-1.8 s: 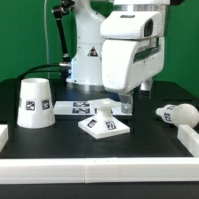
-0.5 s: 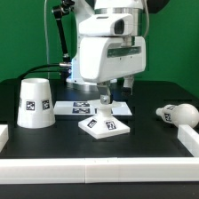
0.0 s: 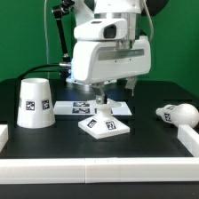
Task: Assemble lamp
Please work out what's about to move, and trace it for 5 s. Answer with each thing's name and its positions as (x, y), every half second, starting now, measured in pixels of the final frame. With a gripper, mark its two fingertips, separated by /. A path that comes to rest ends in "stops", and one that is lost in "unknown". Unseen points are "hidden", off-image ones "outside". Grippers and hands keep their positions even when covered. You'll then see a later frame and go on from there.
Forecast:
white lamp base: (104, 121) (104, 121) (104, 121) (103, 121) (102, 122) (124, 128) (146, 135) (163, 141) (172, 146) (175, 147) (175, 147)
gripper: (104, 103)/(125, 98) (99, 106)/(120, 100) (93, 111)/(115, 105) (94, 113)/(111, 108) (94, 112)/(111, 108) (110, 118)/(128, 113) (135, 125)/(159, 121) (152, 132)/(179, 128) (163, 139)/(194, 136) (158, 140)/(197, 135) (156, 117)/(192, 113)

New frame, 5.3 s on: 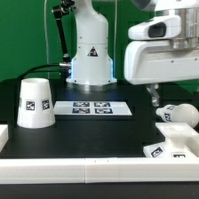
white lamp bulb: (180, 115) (180, 115) (180, 115) (180, 115) (180, 115) (180, 115) (180, 115) (181, 115) (180, 115) (179, 115) (175, 106)
gripper: (166, 105)/(197, 101) (178, 107)/outside (192, 106)/outside (188, 108)/outside (187, 110)/outside (181, 112)/(196, 104) (181, 112)/(197, 104) (175, 114)/(194, 105) (176, 124)/(194, 114) (176, 123)/(192, 116) (170, 117)/(187, 109)

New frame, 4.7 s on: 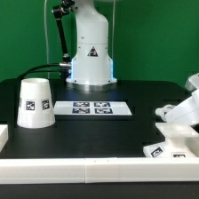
white lamp bulb: (179, 115) (172, 101) (167, 92) (157, 85) (156, 88) (153, 84) (153, 78) (159, 71) (169, 76) (178, 81) (181, 88)
gripper: (175, 123)/(191, 116) (165, 106)/(183, 98) (158, 97)/(178, 90) (147, 88)/(168, 82) (146, 91)/(168, 86) (145, 77)/(169, 73) (142, 75)/(167, 73) (143, 69)/(169, 68) (161, 68)/(189, 68) (164, 75)/(193, 73) (167, 83)/(195, 81)

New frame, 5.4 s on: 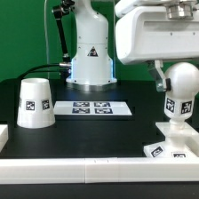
white lamp bulb: (182, 94) (181, 96) (180, 99) (179, 101) (179, 101) (179, 101) (180, 101) (182, 101) (181, 101) (179, 100) (178, 100)
gripper: (169, 90)/(196, 87) (167, 96)/(194, 94) (166, 97)/(194, 95) (163, 92)/(196, 91) (162, 74)/(195, 74) (164, 84)/(195, 80) (163, 92)/(194, 86) (167, 98)/(196, 91) (169, 98)/(196, 92) (162, 95)/(197, 92) (162, 95)/(197, 93)

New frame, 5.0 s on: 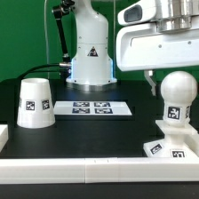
gripper: (162, 95)/(197, 93) (169, 93)/(196, 94) (170, 94)/(195, 95) (162, 94)/outside (158, 96)/outside (161, 96)/(196, 90) (169, 97)/(188, 91) (178, 102)/(177, 96) (180, 103)/(175, 97) (172, 103)/(178, 98) (165, 103)/(188, 98)

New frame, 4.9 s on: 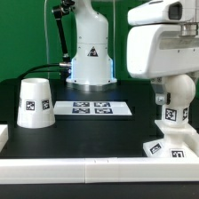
gripper: (166, 103)/(186, 98) (162, 102)/(191, 99) (158, 101)/(193, 100) (159, 101)/(193, 101) (165, 100)/(192, 102) (169, 99)/(192, 103) (165, 100)/outside (161, 102)/outside (163, 102)/outside (162, 104)/(195, 96) (173, 105)/(185, 97)

